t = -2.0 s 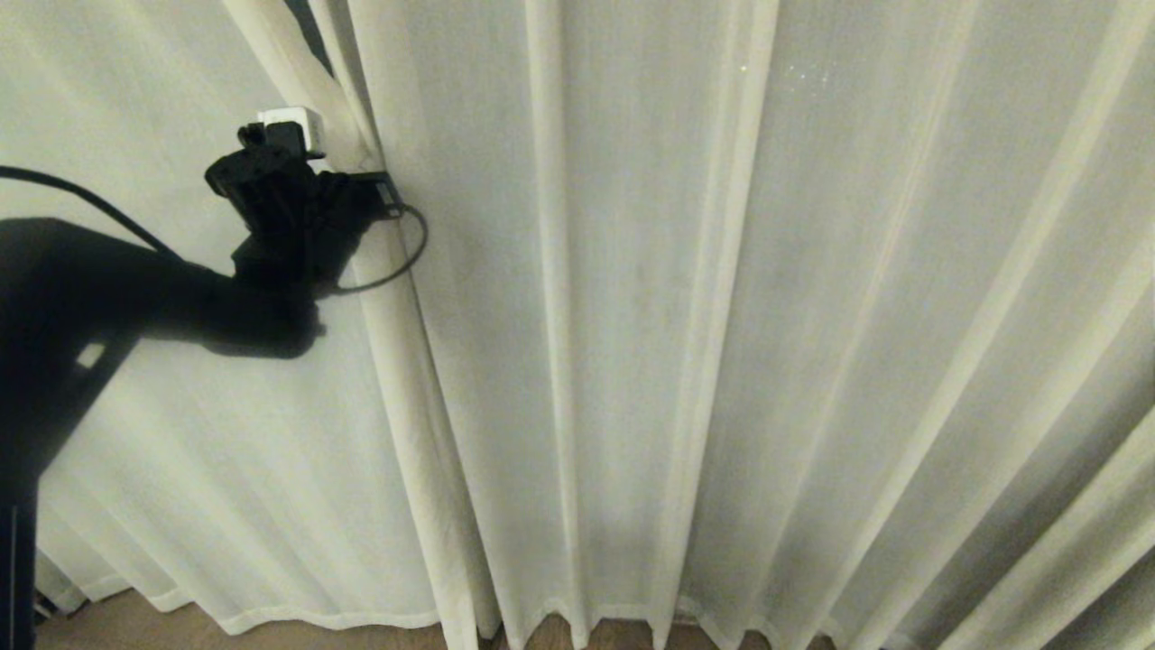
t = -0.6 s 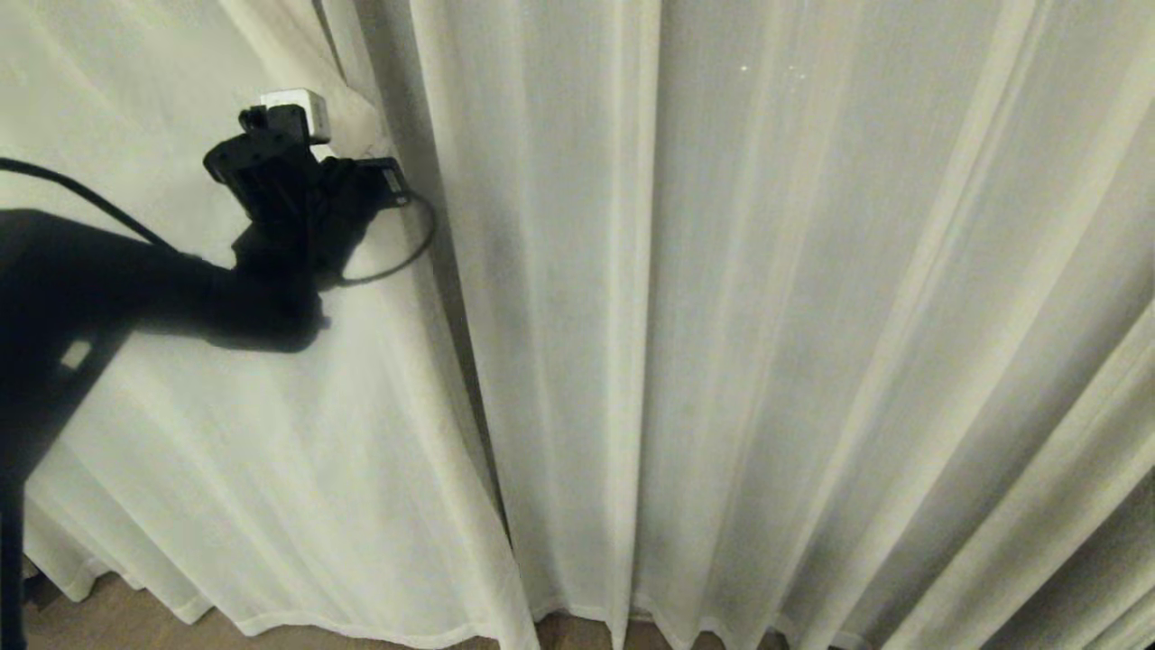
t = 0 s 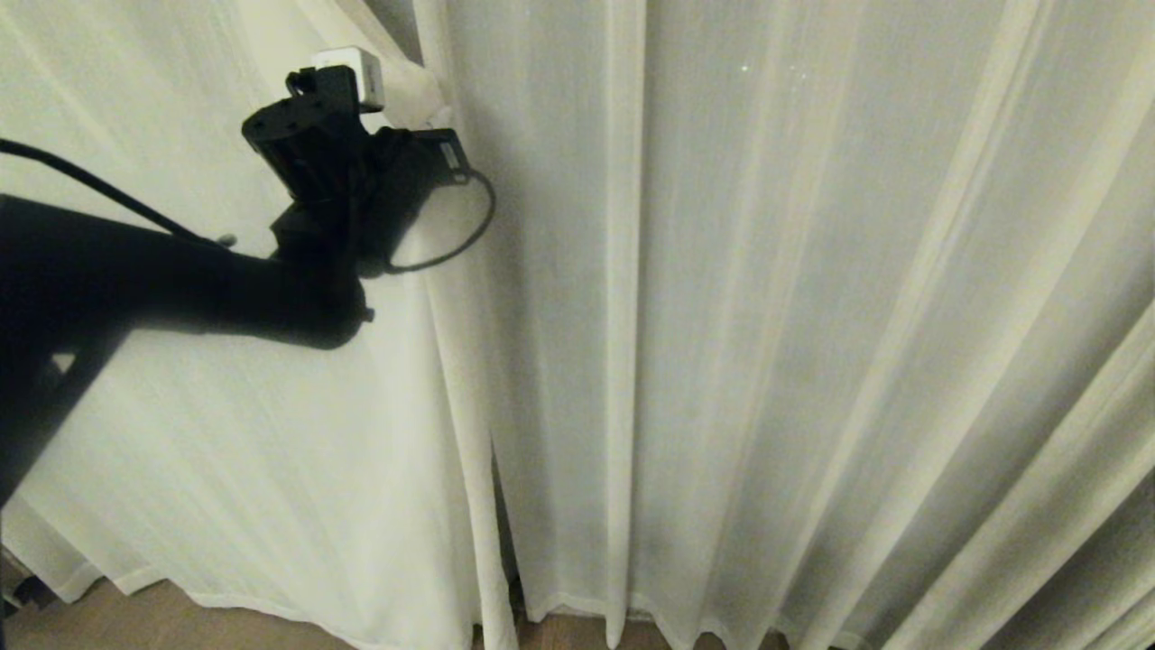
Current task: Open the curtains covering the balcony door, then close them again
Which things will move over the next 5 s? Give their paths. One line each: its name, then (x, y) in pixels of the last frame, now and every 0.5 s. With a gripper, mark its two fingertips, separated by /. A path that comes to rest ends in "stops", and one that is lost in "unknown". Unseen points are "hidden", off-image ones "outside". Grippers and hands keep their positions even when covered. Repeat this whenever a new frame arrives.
white sheer curtain: (235, 321) (278, 316) (289, 321) (272, 325) (240, 328) (208, 332) (184, 335) (186, 338) (189, 344) (187, 347) (177, 349)
white sheer curtain: (744, 294) (744, 294) (744, 294) (737, 294) (726, 294) (715, 293) (707, 292) (704, 292) (699, 292) stops
robot's left gripper: (444, 114)/(446, 113) (543, 135)/(545, 135) (556, 149)/(559, 149) (489, 134)/(491, 134) (380, 124)/(383, 124) (319, 160)/(322, 160) (315, 170)/(318, 170) (315, 172)/(318, 172) (285, 178)/(330, 171) (248, 211)/(320, 198) (207, 275)/(297, 259)

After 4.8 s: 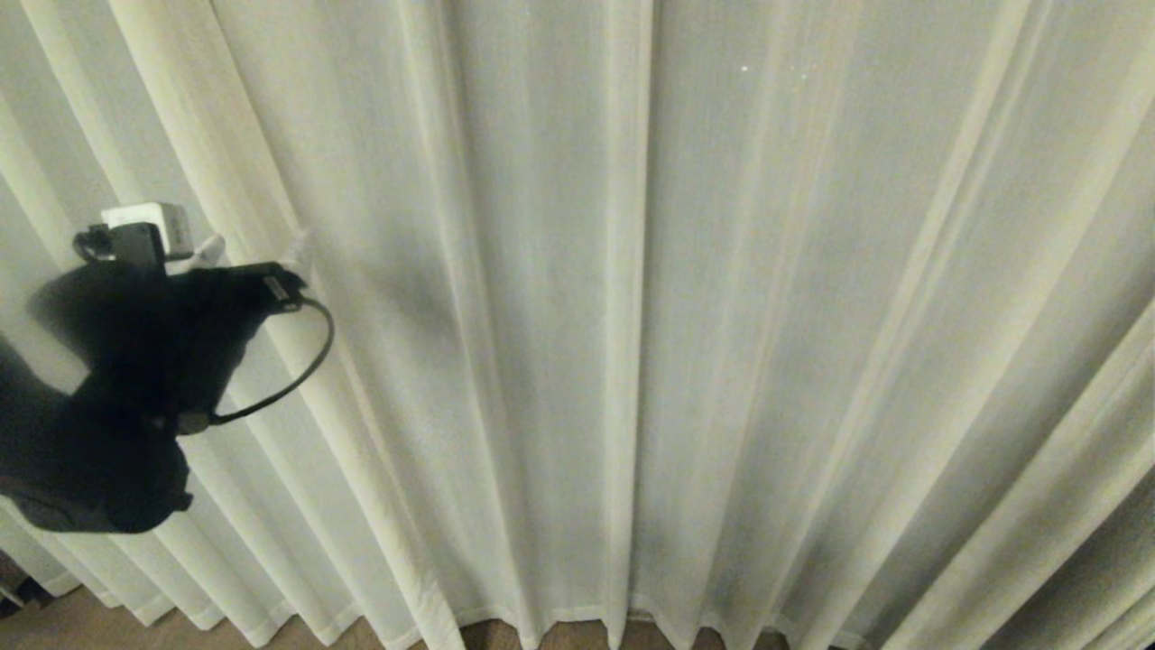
robot's left gripper: (221, 247)/(305, 232) (187, 298)/(282, 282) (193, 304)/(213, 301) (150, 316)/(153, 316) (111, 359)/(115, 359) (85, 521)/(89, 521) outside outside outside stops

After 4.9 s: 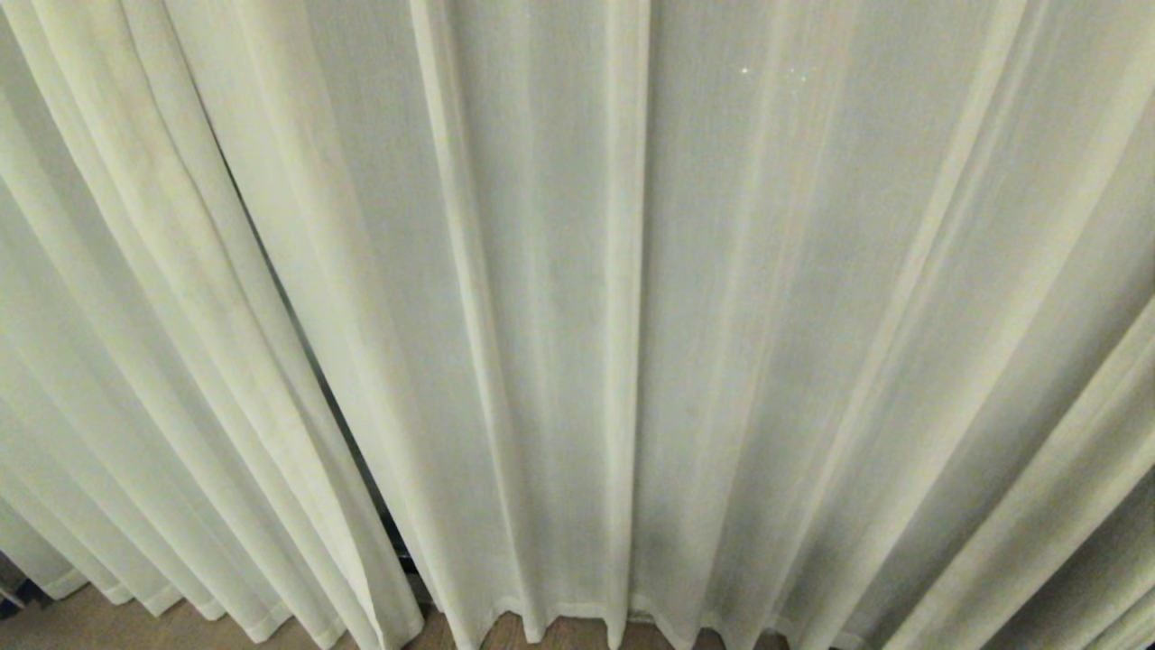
white sheer curtain: (159, 352) (159, 352) (159, 352) (151, 353) (144, 354) (139, 356) stops
white sheer curtain: (686, 292) (686, 292) (686, 292) (668, 289) (652, 285) (642, 282) (632, 280) stops
thick beige curtain: (1061, 531) (1061, 531) (1061, 531) (1057, 520) (1053, 510) (1050, 500) (1047, 491) stops

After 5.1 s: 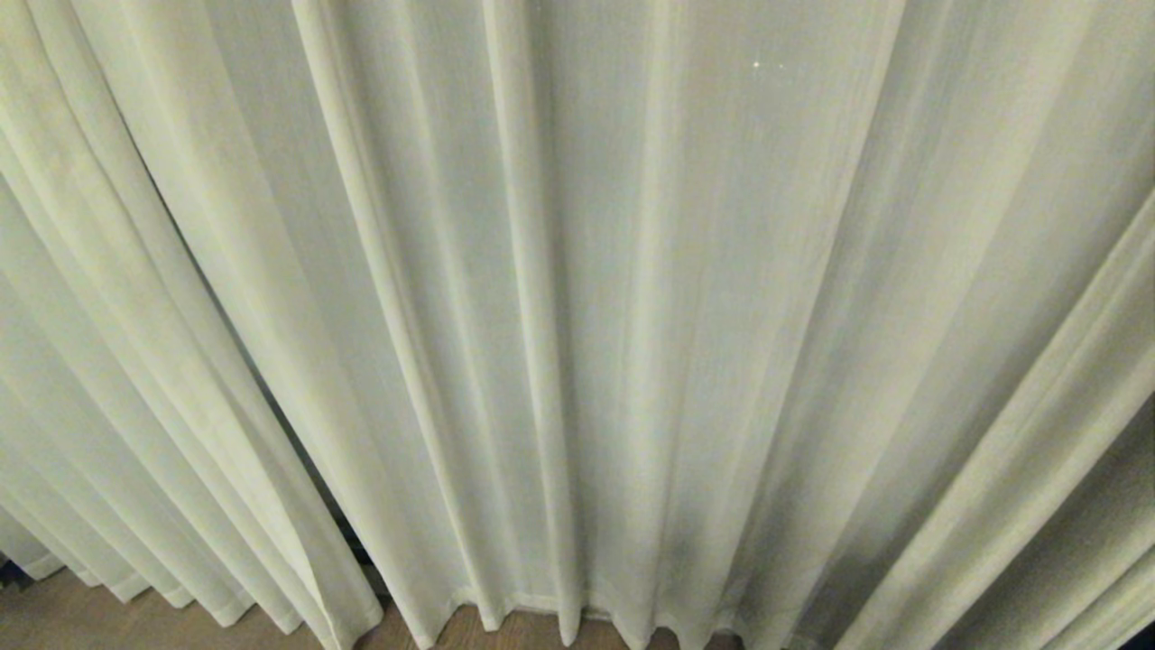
thick beige curtain: (1047, 491) (1047, 491) (1047, 491) (1047, 491) (1046, 494) (1045, 497) (1043, 484) (1023, 416) (985, 376) (960, 364) (938, 353)
robot's right gripper: outside outside outside outside outside outside outside (1129, 59)/(1134, 60) (1000, 48)/(1005, 48) (892, 53)/(897, 52) (797, 60)/(802, 59)

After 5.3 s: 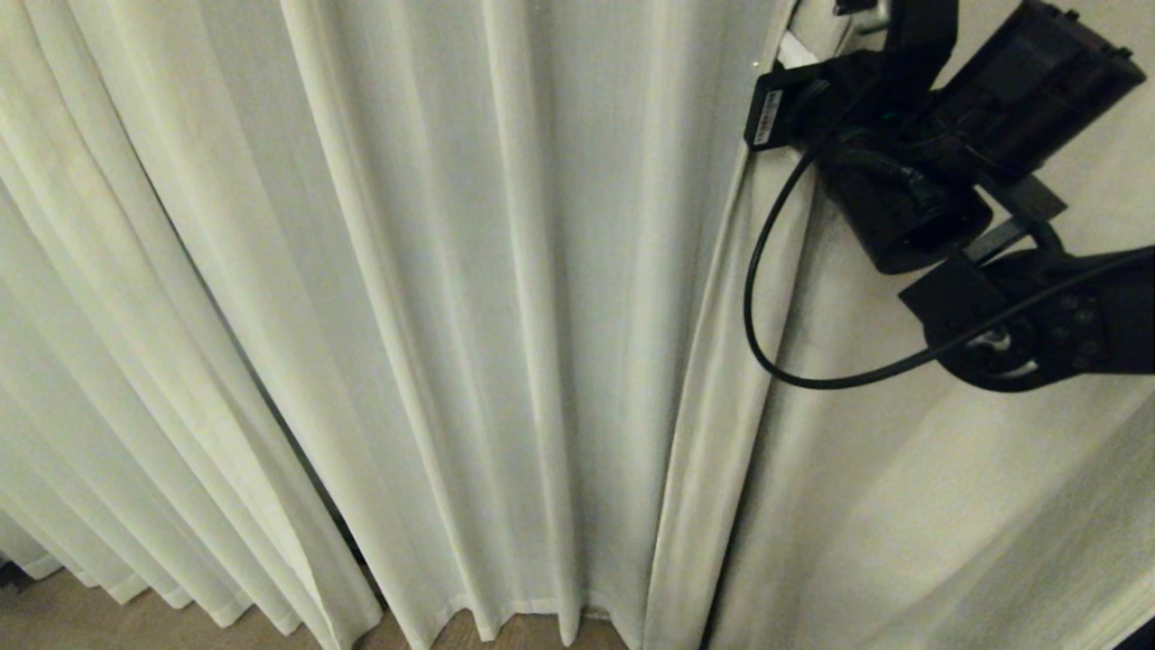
thick beige curtain: (928, 347) (906, 340) (895, 337) (897, 337) (906, 339) (925, 339) (916, 333) (896, 326) (848, 320) (803, 316) (769, 312)
thick beige curtain: hidden hidden (13, 581) (17, 577) (23, 569) (28, 566) (32, 566) (38, 571) (45, 564) (51, 556) (60, 548)
robot's right gripper: (752, 66)/(757, 65) (683, 100)/(688, 99) (654, 128)/(658, 126) (670, 111)/(674, 110) (724, 76)/(729, 75) (780, 44)/(786, 43) (773, 50)/(853, 33) (806, 112)/(918, 85) (894, 240)/(1025, 201) (1021, 344)/outside (1133, 407)/outside

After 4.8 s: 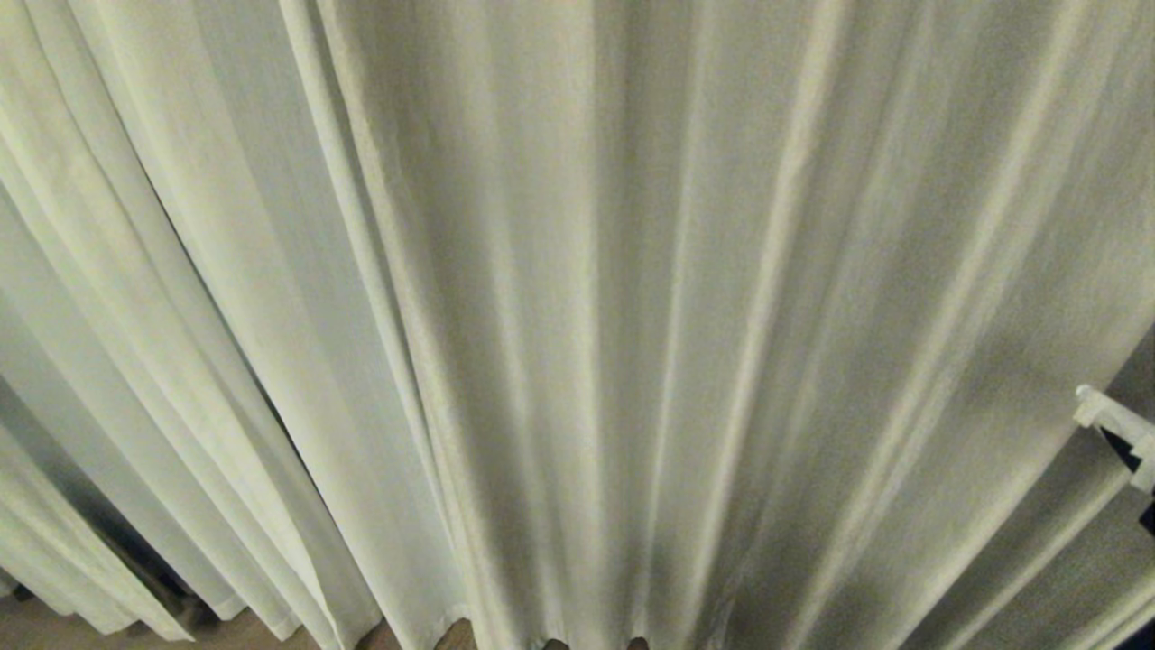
thick beige curtain: (780, 314) (753, 310) (726, 306) (690, 303) (664, 301) (641, 300) (641, 300) (639, 300) (639, 300) (640, 300) (655, 300)
thick beige curtain: (56, 552) (67, 541) (74, 528) (82, 513) (94, 485) (105, 458) (105, 455) (105, 451) (105, 451) (105, 451) (111, 423)
robot's right gripper: (1090, 375)/outside outside outside outside outside outside outside stops

